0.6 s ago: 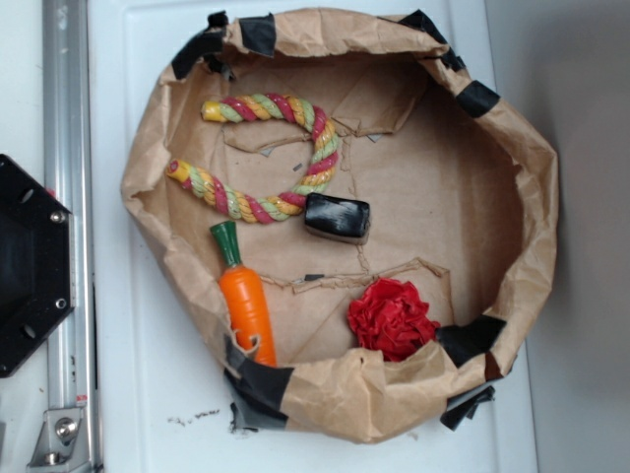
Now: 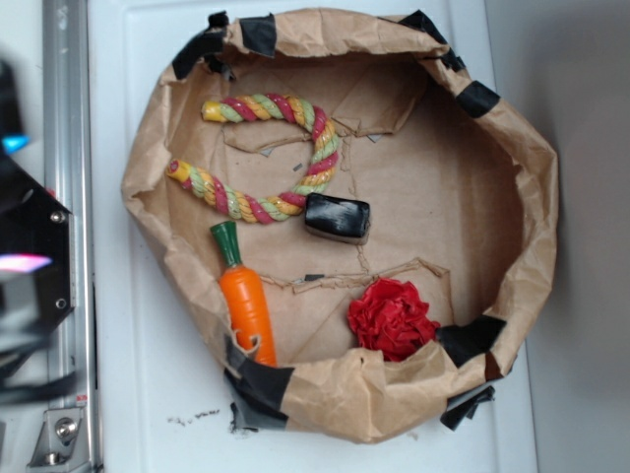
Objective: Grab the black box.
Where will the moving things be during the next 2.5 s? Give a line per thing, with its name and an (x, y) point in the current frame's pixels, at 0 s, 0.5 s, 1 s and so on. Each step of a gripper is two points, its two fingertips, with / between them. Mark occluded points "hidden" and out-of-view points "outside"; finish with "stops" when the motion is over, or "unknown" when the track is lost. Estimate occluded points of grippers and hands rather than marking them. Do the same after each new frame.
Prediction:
black robot gripper: outside (307, 133)/(388, 138) (299, 166)/(379, 181) (299, 181)/(379, 197) (298, 197)/(378, 212) (297, 210)/(378, 225)

